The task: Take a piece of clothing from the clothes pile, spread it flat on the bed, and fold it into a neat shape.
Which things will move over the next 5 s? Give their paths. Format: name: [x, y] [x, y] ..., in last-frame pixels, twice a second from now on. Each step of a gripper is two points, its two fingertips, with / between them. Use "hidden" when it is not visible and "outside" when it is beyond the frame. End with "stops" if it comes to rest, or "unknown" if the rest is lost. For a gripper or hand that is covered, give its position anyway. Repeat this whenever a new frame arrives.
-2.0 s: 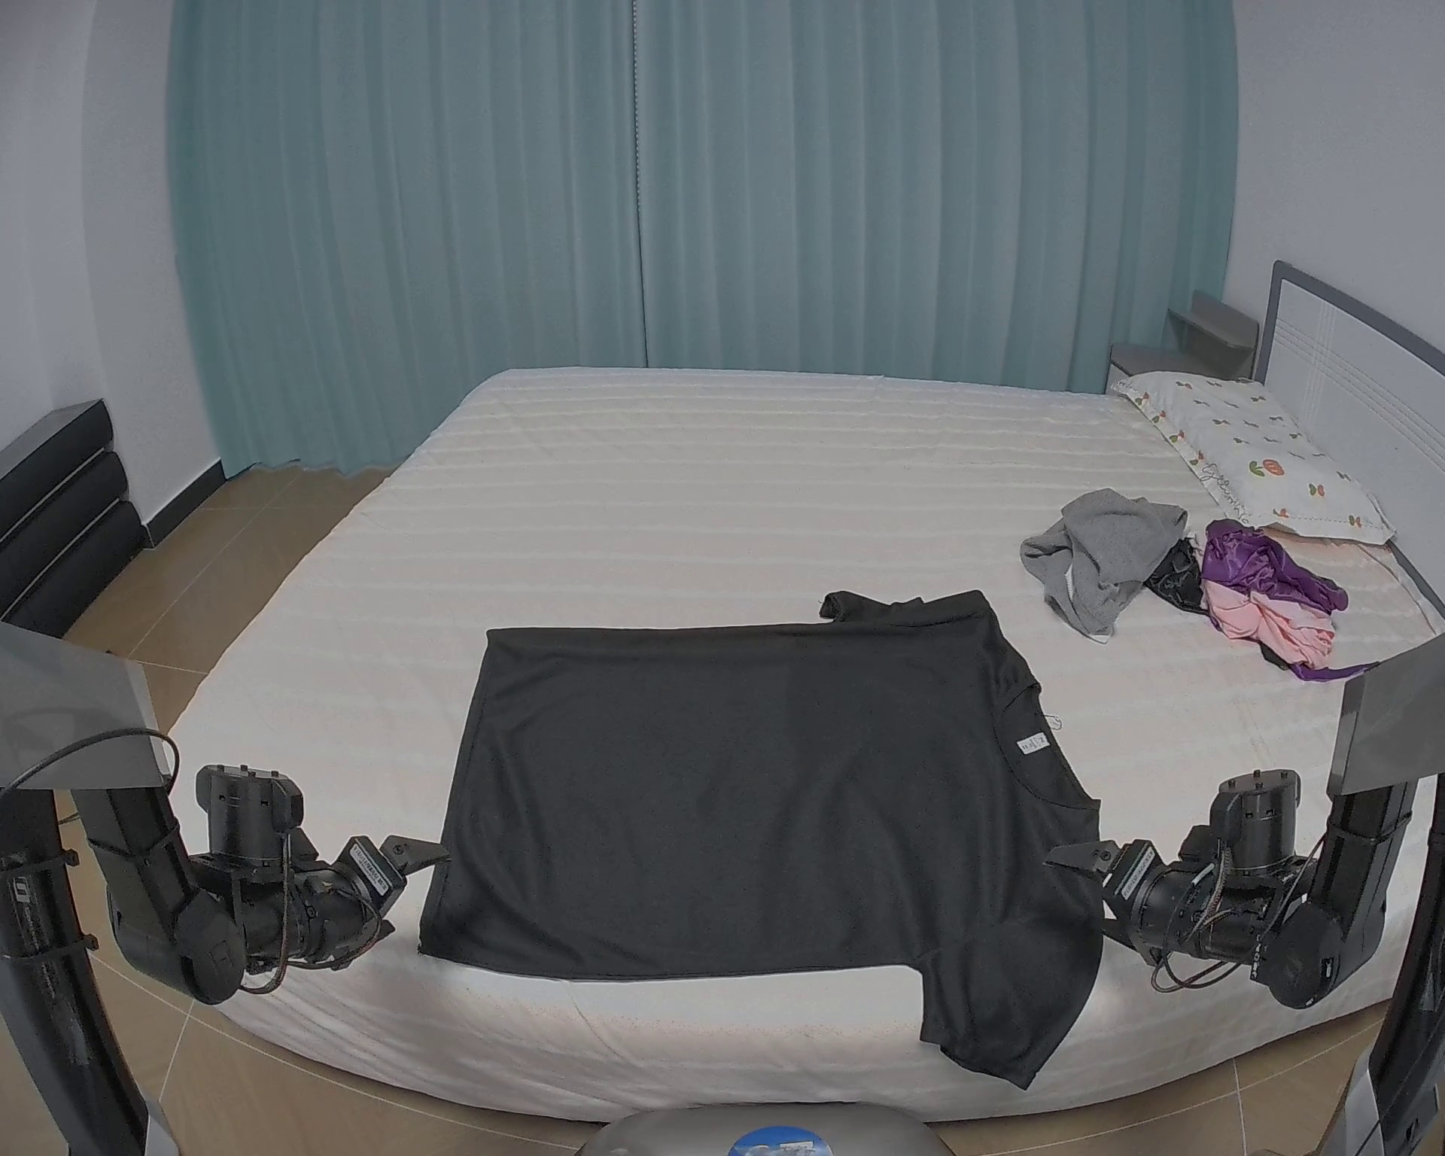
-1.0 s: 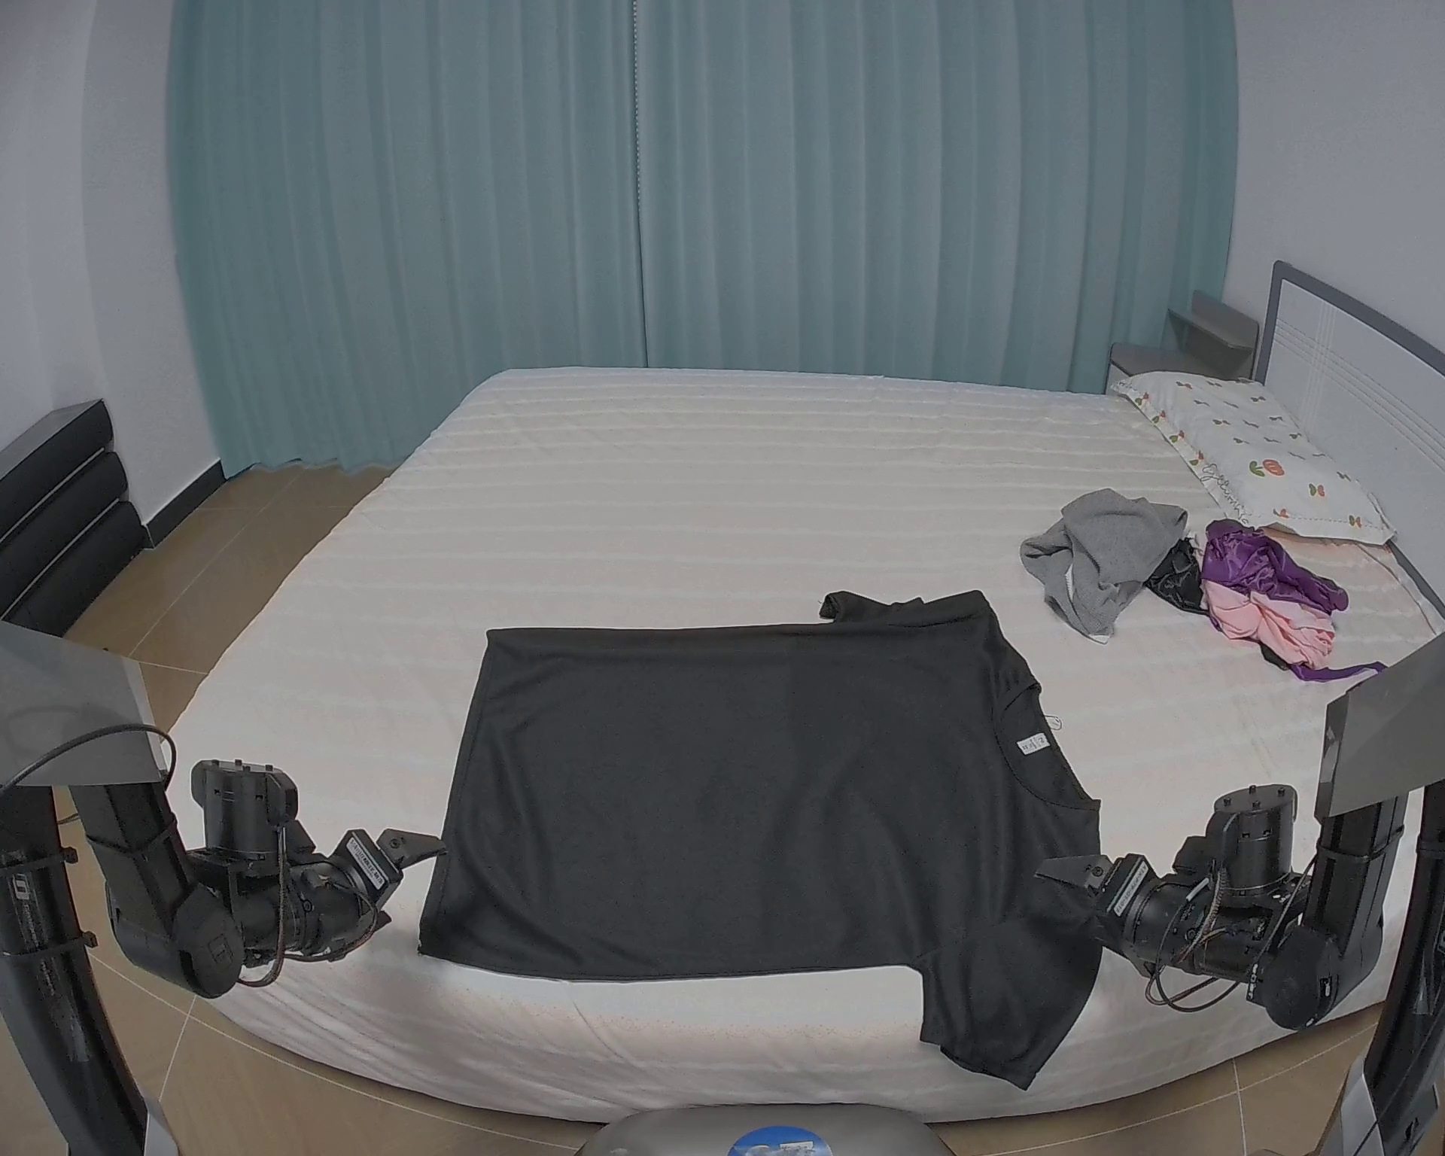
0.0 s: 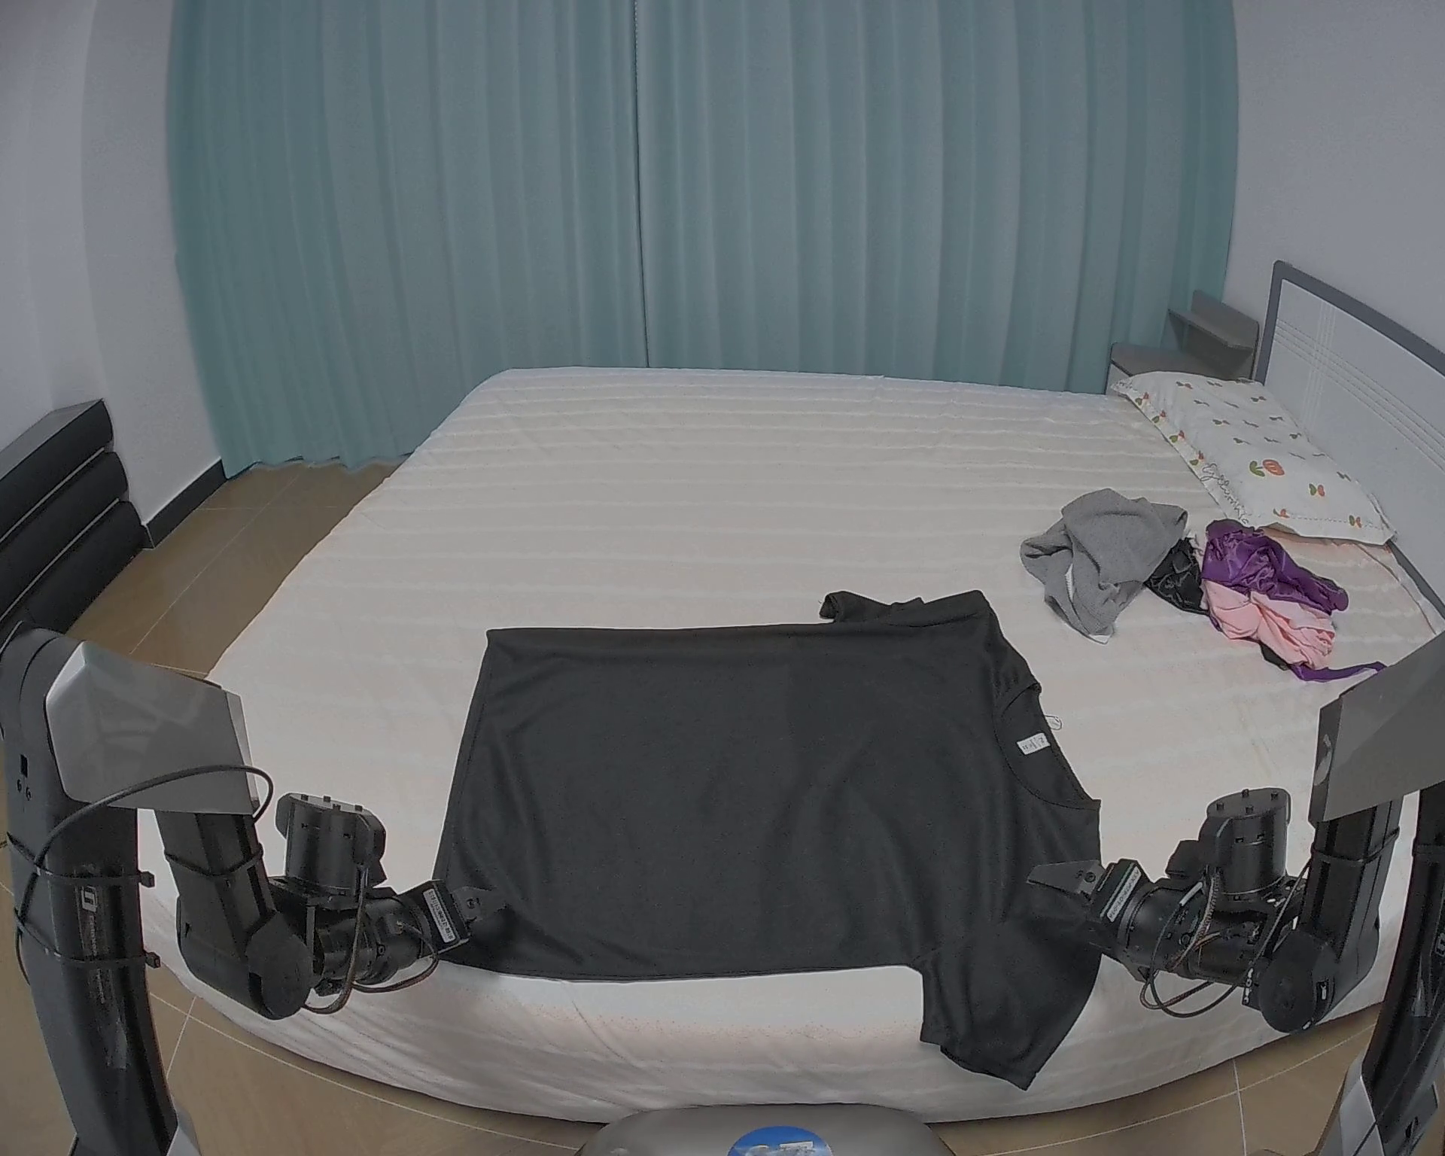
robot's left gripper: [418, 937]/[499, 903] [446, 931]/[455, 926] [436, 931]/[440, 928] [435, 930]/[439, 927] [435, 932]/[439, 929] [435, 932]/[439, 929] [435, 932]/[439, 929] [435, 932]/[439, 929] [435, 932]/[439, 929] [435, 929]/[439, 926] [419, 925]/[423, 922]
robot's right gripper: [1035, 877]/[1085, 936] [1037, 877]/[1087, 935] [1047, 891]/[1104, 940] [1052, 877]/[1106, 922] [1076, 863]/[1080, 866] [1063, 823]/[1084, 843] [1061, 844]/[1118, 883] [1032, 921]/[1094, 947] [1016, 933]/[1076, 955] [1066, 947]/[1069, 948] [1089, 947]/[1092, 949]

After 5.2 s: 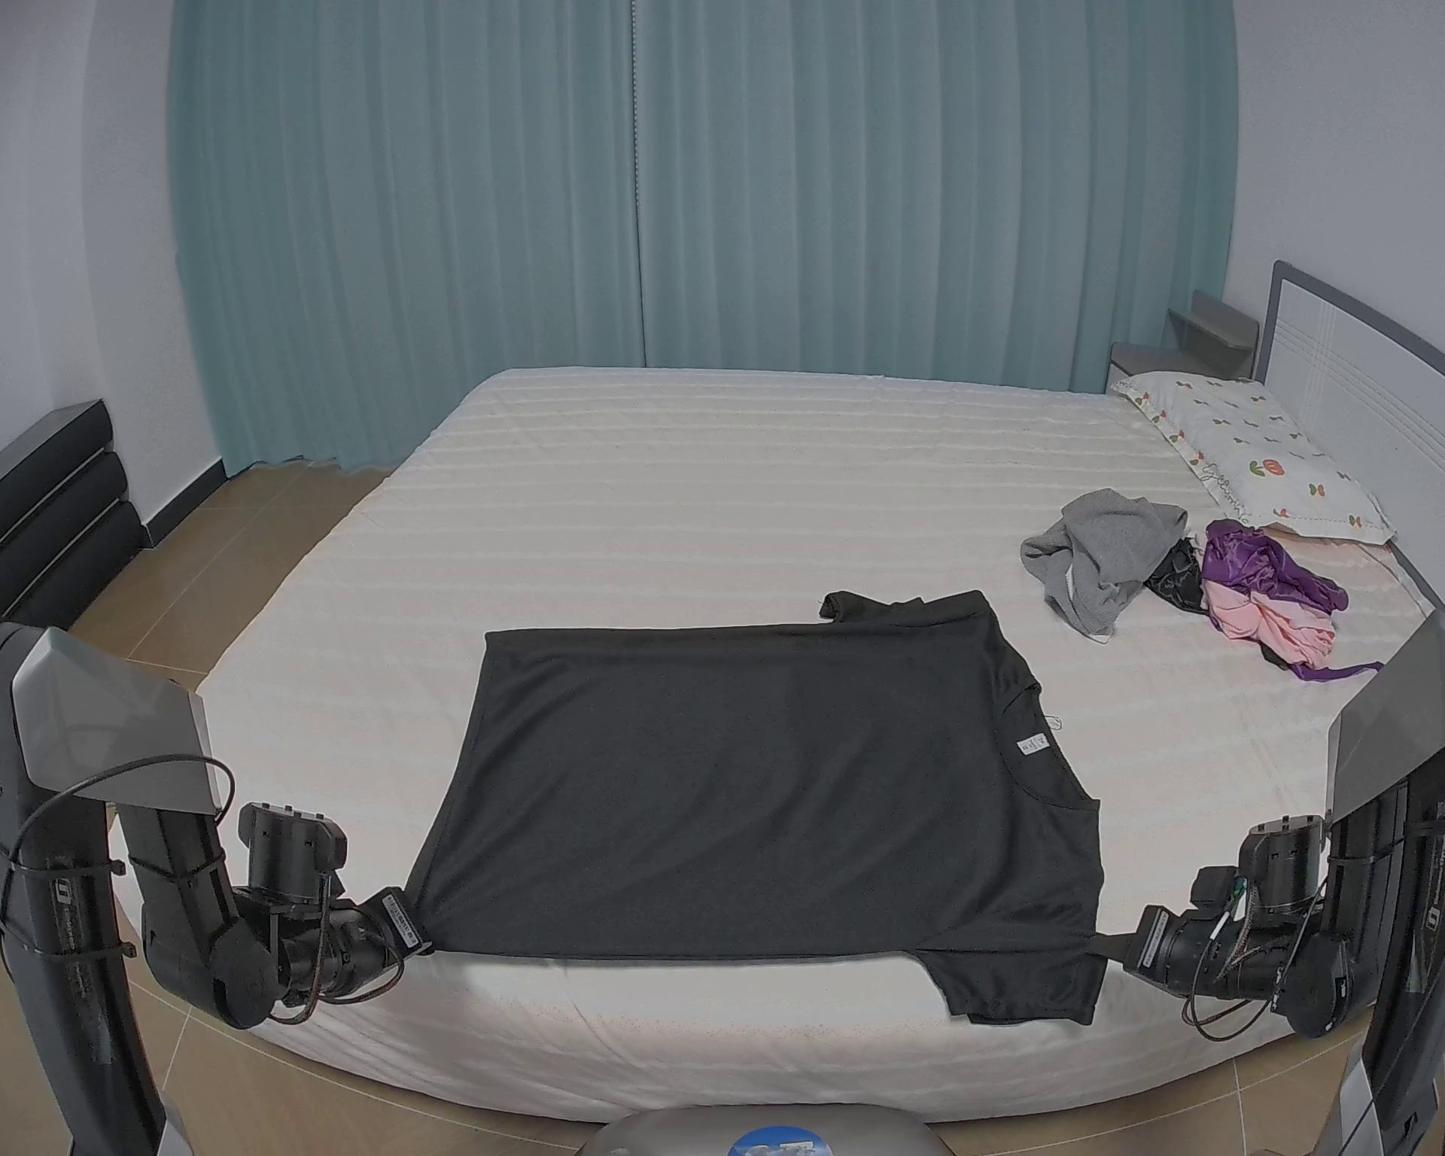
black T-shirt: [777, 797] [777, 811] [777, 826] [779, 849] [782, 869] [783, 883] [782, 875] [781, 853] [781, 833] [781, 833] [781, 844]
robot's left gripper: [415, 934]/[419, 932] [411, 946]/[416, 944] [404, 975]/[409, 973] [397, 1006]/[403, 1005] [392, 1027]/[397, 1027] [381, 1058]/[386, 1059] [378, 1029]/[383, 1030] [367, 907]/[372, 907] [363, 889]/[368, 888] [350, 894]/[356, 893] [348, 927]/[353, 926]
robot's right gripper: [1092, 946]/[1095, 948] [1103, 986]/[1106, 987] [1124, 1011]/[1128, 1012] [1141, 1042]/[1145, 1042] [1157, 1065]/[1161, 1065] [1165, 1074]/[1169, 1074] [1172, 1064]/[1176, 1064] [1174, 966]/[1178, 966] [1162, 928]/[1166, 928] [1167, 946]/[1171, 946] [1168, 966]/[1172, 966]

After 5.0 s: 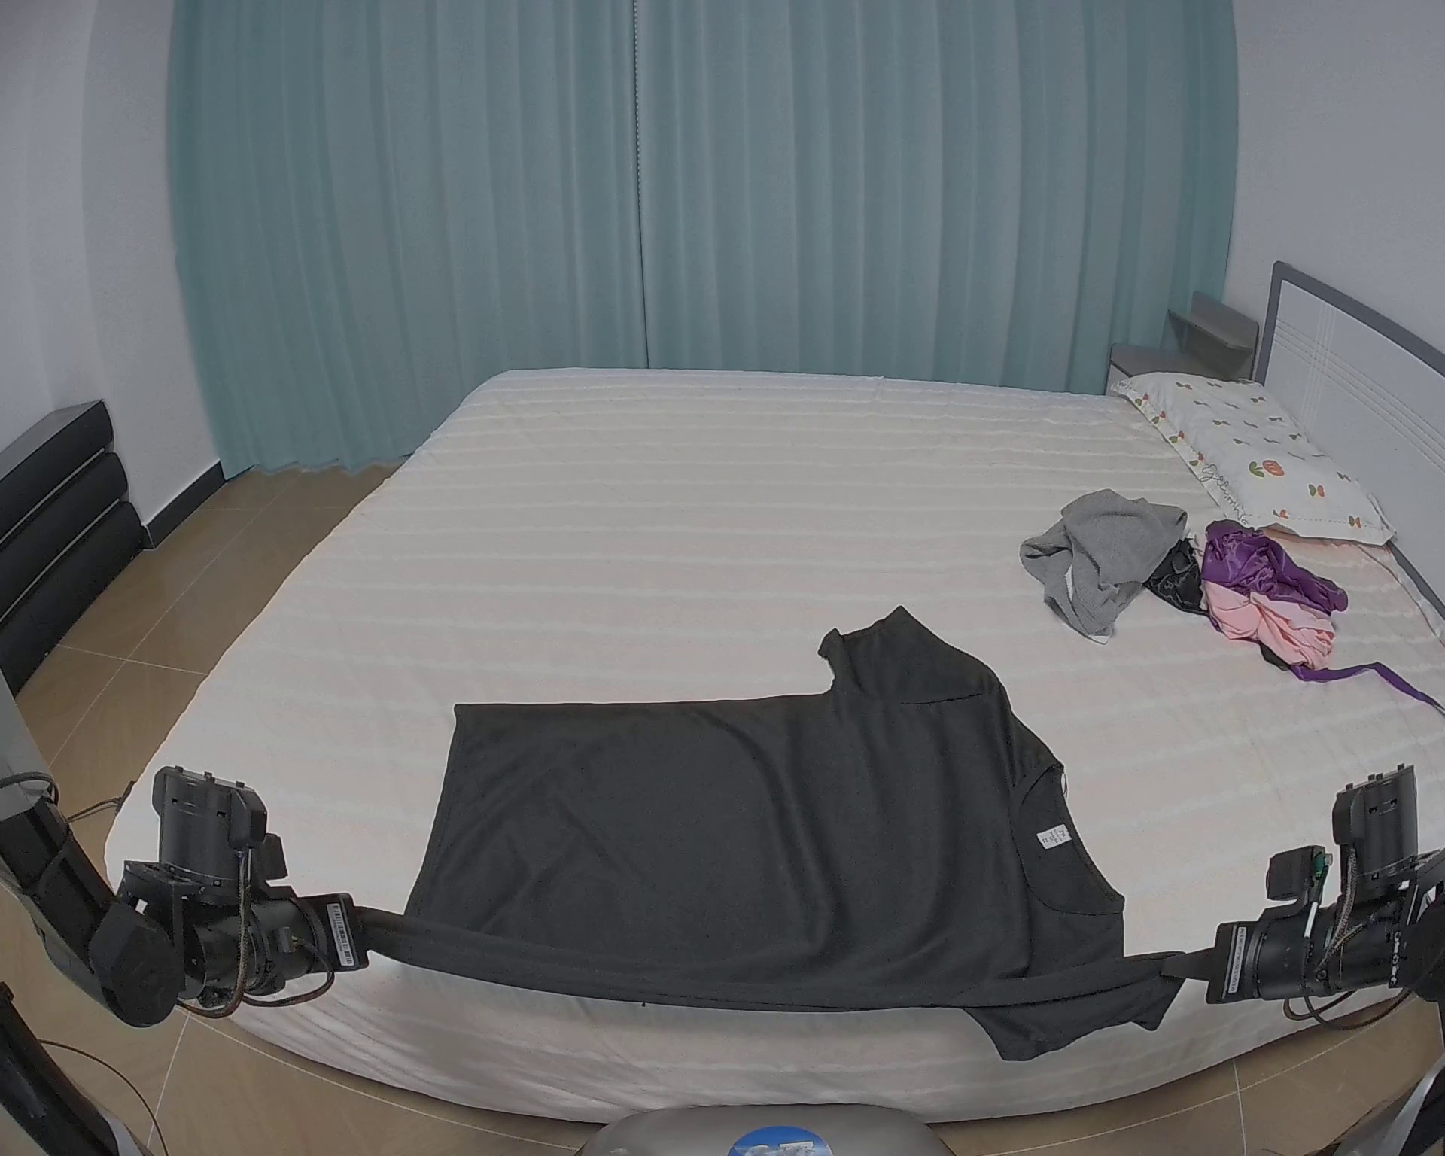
robot's left gripper: [348, 927]/[353, 926] [366, 870]/[372, 869] [391, 852]/[397, 851] [395, 834]/[400, 832] [370, 872]/[376, 871] [353, 923]/[358, 923] [347, 964]/[353, 964] [352, 1009]/[358, 1010] [367, 945]/[373, 945] [395, 880]/[401, 880] [423, 863]/[428, 862]
robot's right gripper: [1168, 966]/[1172, 966] [1150, 899]/[1154, 900] [1112, 859]/[1116, 860] [1121, 850]/[1125, 851] [1161, 892]/[1165, 894] [1175, 932]/[1179, 933] [1174, 975]/[1178, 976] [1169, 1024]/[1173, 1023] [1166, 966]/[1170, 966] [1143, 894]/[1147, 895] [1109, 868]/[1113, 869]

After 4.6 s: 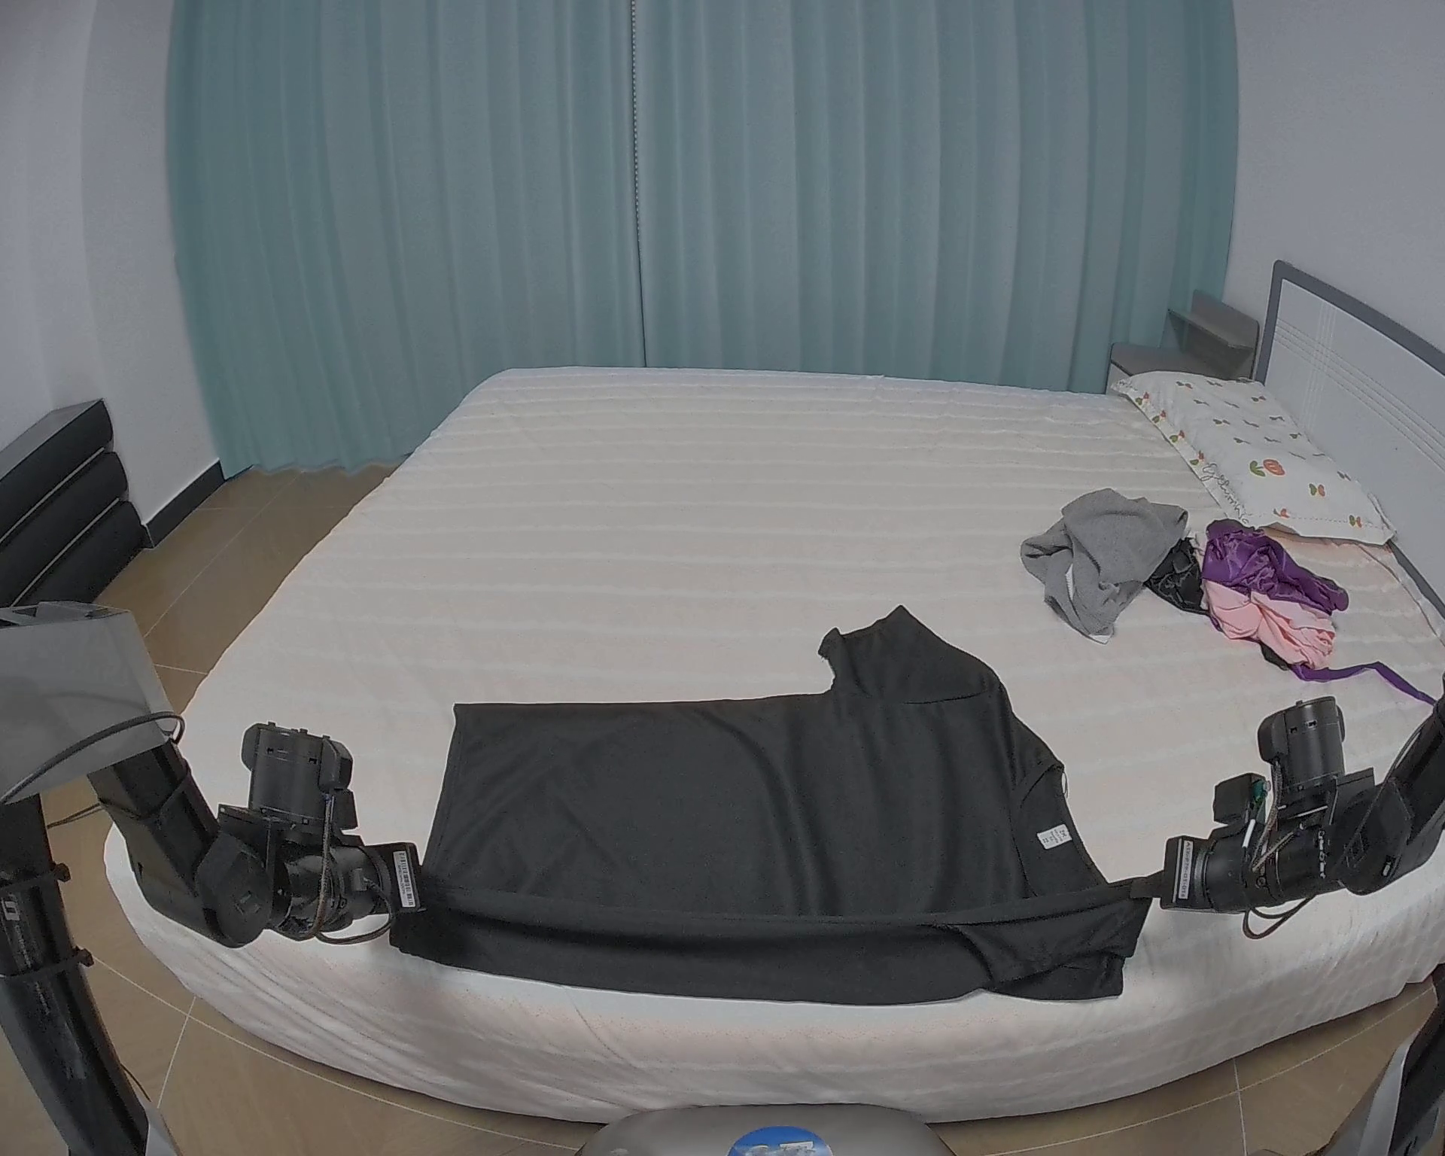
black T-shirt: [774, 838] [772, 833] [772, 835] [772, 840] [774, 872] [752, 874] stops
robot's left gripper: [400, 878]/[405, 878] [428, 864]/[433, 863] [394, 862]/[476, 829] [389, 874]/[459, 816] [386, 892]/[452, 830] [381, 905]/[450, 846] [383, 928]/[463, 879] [411, 896]/[416, 893] [399, 883]/[404, 879] stops
robot's right gripper: [1137, 890]/[1141, 891] [1101, 868]/[1105, 869] [1051, 856]/[1120, 883] [1050, 847]/[1108, 896] [1044, 862]/[1100, 914] [1044, 863]/[1099, 915] [1044, 866]/[1099, 917] [1044, 866]/[1100, 917] [1037, 870]/[1094, 919] [1026, 874]/[1086, 915] [1009, 884]/[1072, 916]

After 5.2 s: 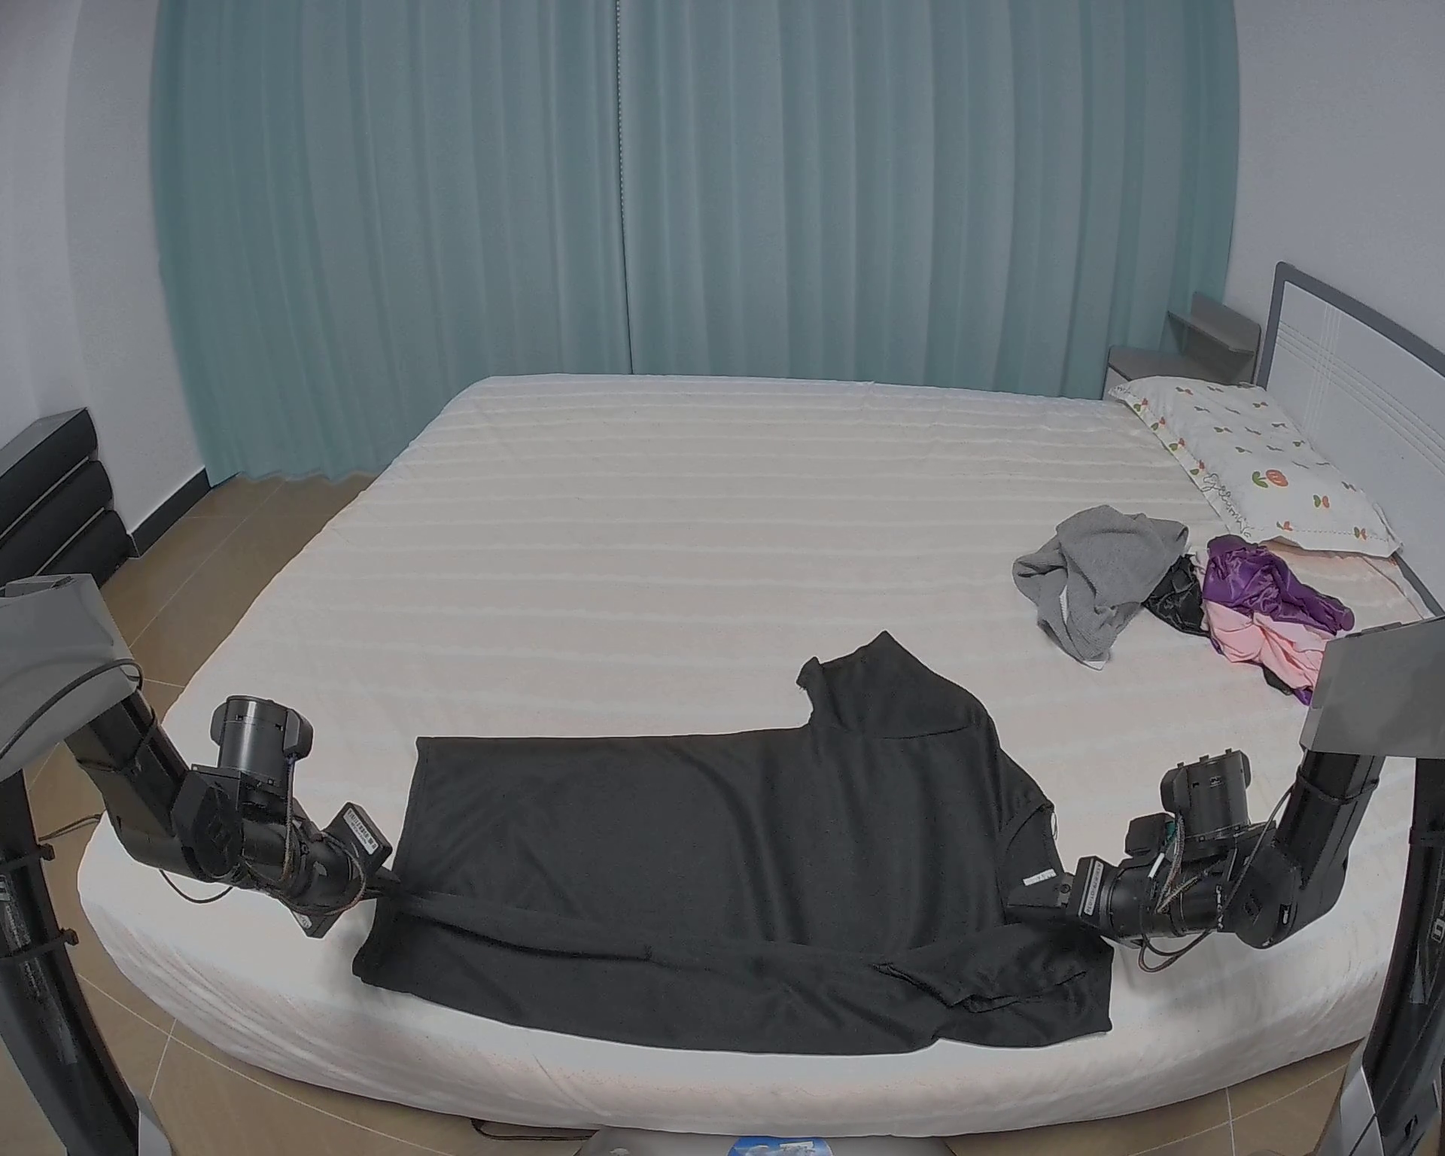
robot's left gripper: [392, 888]/[396, 883] [388, 891]/[391, 886] [374, 884]/[377, 879] [361, 877]/[364, 872] [370, 880]/[373, 874] [374, 888]/[377, 883] [372, 894]/[376, 889] [362, 888]/[366, 882] [345, 894]/[348, 889] [335, 912]/[339, 907] [322, 961]/[326, 957]
robot's right gripper: [1012, 898]/[1064, 921] [1058, 915]/[1062, 917] [1084, 909]/[1087, 911] [1096, 891]/[1099, 893] [1013, 864]/[1075, 901] [1000, 899]/[1047, 912] [1032, 902]/[1036, 903] [1082, 899]/[1086, 901] [1138, 904]/[1142, 906] [1148, 919]/[1152, 921] [1164, 934]/[1167, 936]

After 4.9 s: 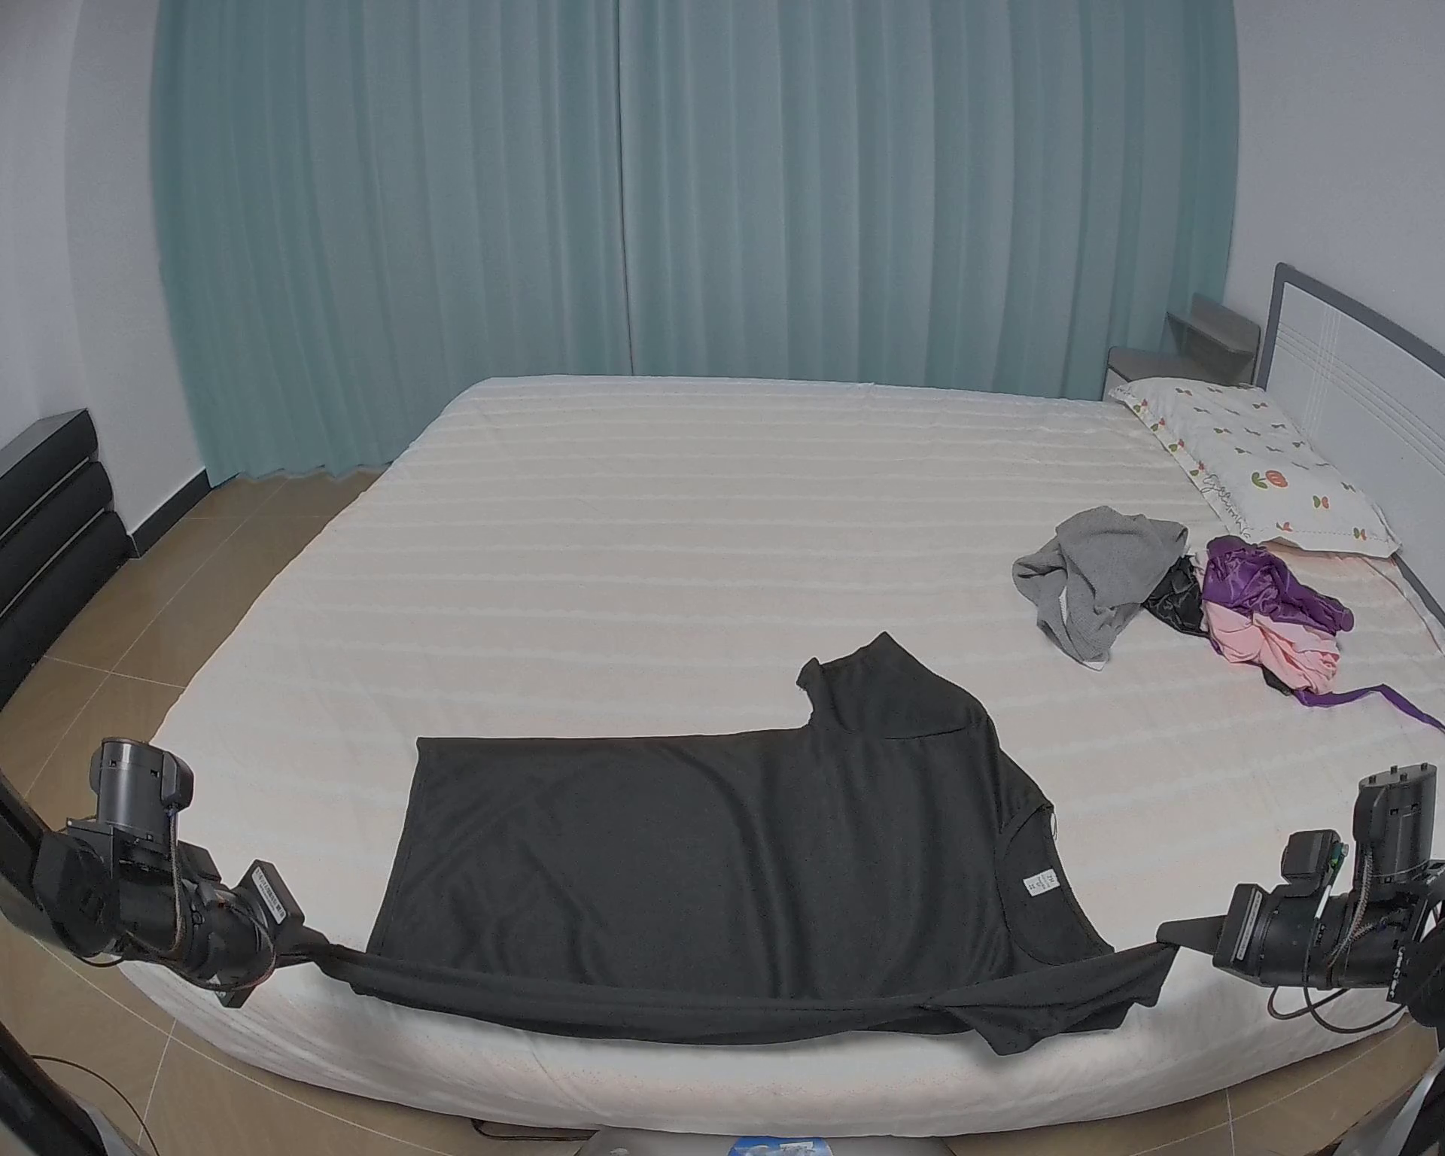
robot's left gripper: [324, 950]/[328, 946] [325, 942]/[329, 937] [340, 888]/[343, 883] [370, 876]/[374, 872] [379, 873]/[385, 869] [358, 906]/[421, 840] [357, 929]/[411, 855] stops
robot's right gripper: [1162, 932]/[1166, 933] [1154, 902]/[1157, 904] [1114, 846]/[1117, 848] [1074, 838]/[1078, 840] [1053, 839]/[1057, 841] [1015, 840]/[1078, 882] [968, 865]/[1032, 930] [960, 862]/[1028, 925] [992, 896]/[997, 900] [1002, 902]/[1006, 906] [1018, 952]/[1027, 959]

